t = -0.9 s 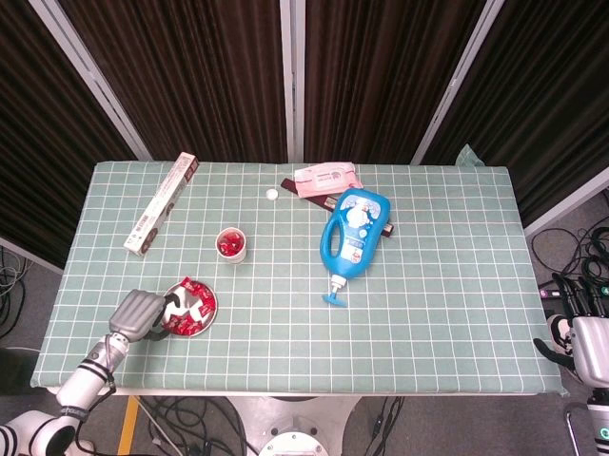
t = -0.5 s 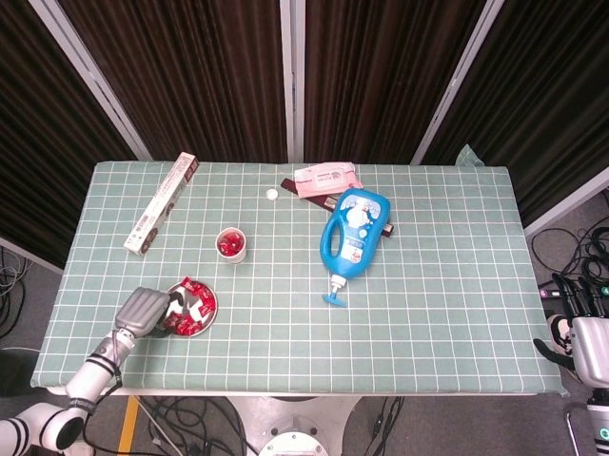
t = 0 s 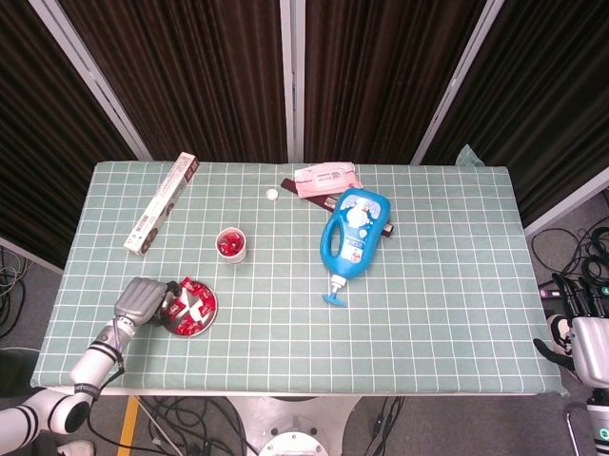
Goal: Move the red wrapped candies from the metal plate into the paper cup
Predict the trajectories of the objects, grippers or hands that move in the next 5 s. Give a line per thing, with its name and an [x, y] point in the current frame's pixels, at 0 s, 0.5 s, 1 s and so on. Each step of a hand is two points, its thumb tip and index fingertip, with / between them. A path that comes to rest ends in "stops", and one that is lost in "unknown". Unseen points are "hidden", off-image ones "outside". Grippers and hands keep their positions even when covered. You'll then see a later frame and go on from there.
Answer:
red wrapped candy: [175, 308] [174, 312] [175, 310] [175, 309] [174, 308] [175, 308] [176, 308] [185, 295] [212, 260] [229, 246] [231, 243]
red wrapped candy: [188, 284] [188, 284] [188, 284] [186, 288] [180, 295] [176, 298] stops
left robot hand: [168, 319]/[177, 294] [171, 324]/[179, 302] [179, 322]/[188, 300] [183, 318]/[191, 295] [181, 316]/[184, 291] [180, 317]/[177, 298] [179, 316]/[175, 302] [186, 301]/[184, 289] [211, 265]/[215, 253] [226, 253]/[232, 238] [220, 251]/[232, 227]

